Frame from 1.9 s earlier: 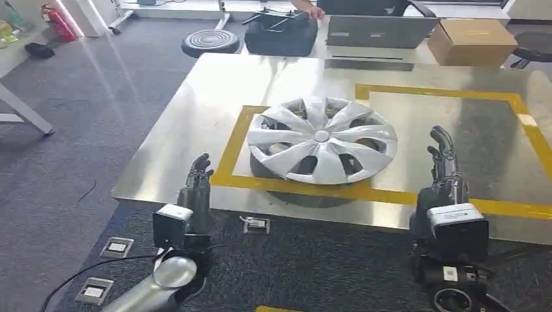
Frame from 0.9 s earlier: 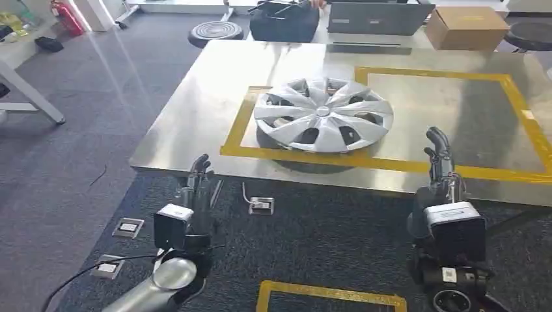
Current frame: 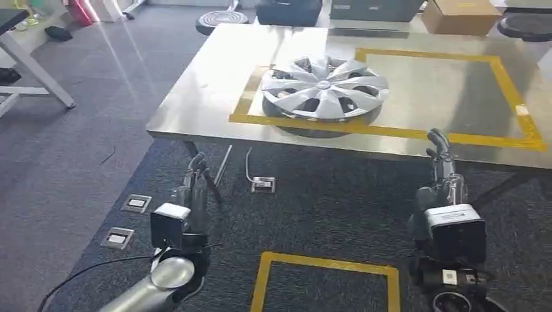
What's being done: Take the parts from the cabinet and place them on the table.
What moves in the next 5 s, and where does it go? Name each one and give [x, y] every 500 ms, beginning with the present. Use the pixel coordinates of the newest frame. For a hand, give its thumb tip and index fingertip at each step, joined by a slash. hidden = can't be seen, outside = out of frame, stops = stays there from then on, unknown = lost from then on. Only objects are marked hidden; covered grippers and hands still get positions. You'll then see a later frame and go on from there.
left robot hand: [181, 189]/[203, 154] [169, 191]/[191, 157] [168, 191]/[190, 156] [171, 191]/[192, 156] [177, 191]/[199, 158] [166, 193]/[187, 158] [173, 192]/[195, 158] [172, 193]/[193, 158] [169, 195]/[190, 159] [164, 194]/[186, 158] [169, 194]/[191, 157]
right robot hand: [425, 189]/[430, 130] [410, 187]/[417, 129] [407, 187]/[414, 127] [408, 187]/[416, 127] [413, 193]/[426, 130] [401, 188]/[411, 126] [409, 192]/[422, 130] [408, 194]/[423, 132] [407, 193]/[421, 131] stops

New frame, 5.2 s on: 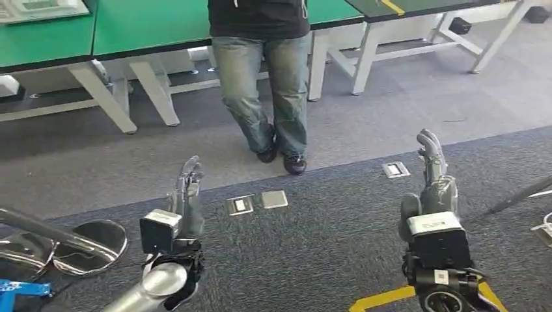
left robot hand: [173, 194]/[197, 157] [162, 192]/[184, 155] [177, 192]/[199, 156] [162, 195]/[183, 159] [167, 195]/[188, 159] [167, 196]/[188, 161] [163, 198]/[183, 162] [160, 199]/[179, 164] [161, 199]/[181, 163] [160, 199]/[180, 163] [156, 201]/[175, 164]
right robot hand: [411, 196]/[423, 130] [404, 188]/[413, 128] [418, 190]/[432, 128] [399, 187]/[411, 124] [401, 189]/[413, 127] [398, 190]/[411, 127] [392, 189]/[405, 125] [389, 189]/[402, 124] [392, 190]/[404, 125] [392, 191]/[403, 126] [385, 190]/[396, 126]

